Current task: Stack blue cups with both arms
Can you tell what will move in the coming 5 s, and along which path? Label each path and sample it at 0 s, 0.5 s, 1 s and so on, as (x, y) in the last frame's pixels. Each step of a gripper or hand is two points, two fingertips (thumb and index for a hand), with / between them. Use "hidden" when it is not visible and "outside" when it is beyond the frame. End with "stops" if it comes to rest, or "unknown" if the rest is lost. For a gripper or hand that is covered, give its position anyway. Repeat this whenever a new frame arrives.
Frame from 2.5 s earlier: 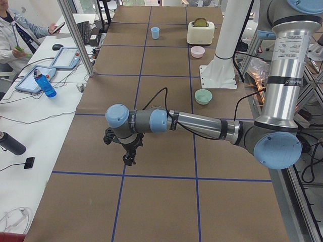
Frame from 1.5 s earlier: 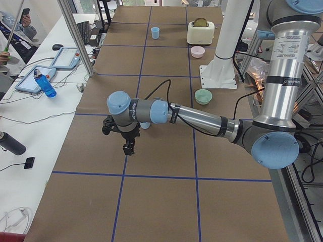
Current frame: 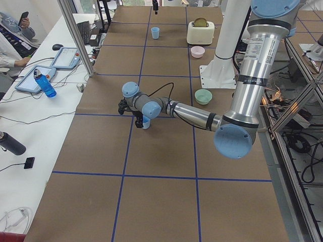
light blue cup: (145, 122) (145, 121) (145, 121) (145, 117) (145, 103) (146, 92) (148, 81) (150, 75) (153, 73) (155, 70) (157, 70)
robot's left gripper: (142, 127)/(145, 115) (145, 126)/(146, 117) (147, 125)/(148, 118) (147, 118)/(147, 118) (143, 105)/(143, 105) (148, 90)/(148, 90) (150, 79)/(150, 79) (152, 73)/(152, 73) (154, 72)/(154, 72) (156, 72)/(156, 72) (157, 72)/(157, 72)
robot's right gripper: (156, 13)/(154, 9) (156, 13)/(154, 9) (156, 13)/(154, 9) (156, 13)/(154, 9) (156, 14)/(154, 10) (157, 17)/(156, 13) (156, 20)/(155, 16) (155, 21)/(154, 18) (155, 24)/(153, 20) (155, 26)/(153, 23) (155, 28)/(153, 25)

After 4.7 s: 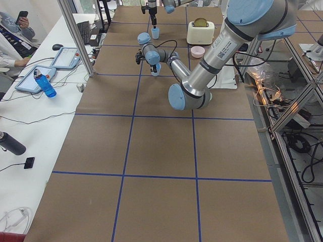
light blue cup: (155, 33) (155, 33) (155, 33) (155, 33) (153, 32) (152, 31) (152, 33) (152, 36) (154, 40) (154, 47) (152, 54)
robot's left gripper: (156, 72)/(156, 72) (157, 72)/(157, 72) (158, 73)/(158, 72) (156, 73)/(157, 68) (152, 73)/(153, 64) (147, 78)/(148, 68) (140, 89)/(143, 78) (134, 103)/(138, 92) (132, 112)/(138, 101) (132, 114)/(138, 103) (133, 115)/(139, 104)
robot's right gripper: (155, 27)/(153, 24) (155, 28)/(153, 25) (155, 29)/(154, 26) (155, 28)/(155, 28) (154, 28)/(154, 28) (152, 27)/(152, 27) (149, 24)/(149, 24) (151, 30)/(151, 29) (154, 37)/(154, 37) (153, 43)/(153, 43) (152, 49)/(152, 48)

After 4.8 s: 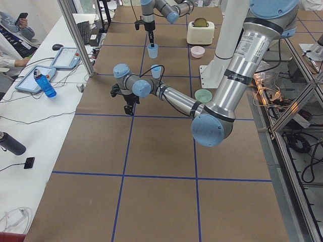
light blue cup: (152, 51) (152, 57) (153, 60) (154, 62) (155, 65) (156, 68) stops
human hand on the left: (27, 58)/(31, 59) (27, 58)/(31, 59) (27, 59)/(31, 59) (27, 59)/(31, 59) (28, 55)/(31, 57) (28, 50)/(32, 55) (31, 48)/(35, 49) (33, 46)/(37, 44) (32, 49)/(36, 48) (32, 52)/(35, 51) (27, 42)/(31, 43)
robot's left gripper: (133, 115)/(139, 104) (133, 115)/(139, 104) (133, 116)/(139, 105) (133, 116)/(139, 105) (133, 116)/(139, 105) (133, 116)/(139, 105) (132, 115)/(138, 105) (125, 119)/(132, 108) (115, 133)/(123, 121) (111, 157)/(120, 141) (119, 168)/(126, 151)
robot's right gripper: (152, 46)/(152, 46) (152, 53)/(152, 52) (153, 56)/(153, 55) (154, 57)/(154, 57) (155, 57)/(155, 57) (155, 58)/(155, 56) (154, 58)/(153, 52) (146, 46)/(146, 41) (139, 31)/(140, 26) (138, 18)/(139, 12) (145, 5)/outside

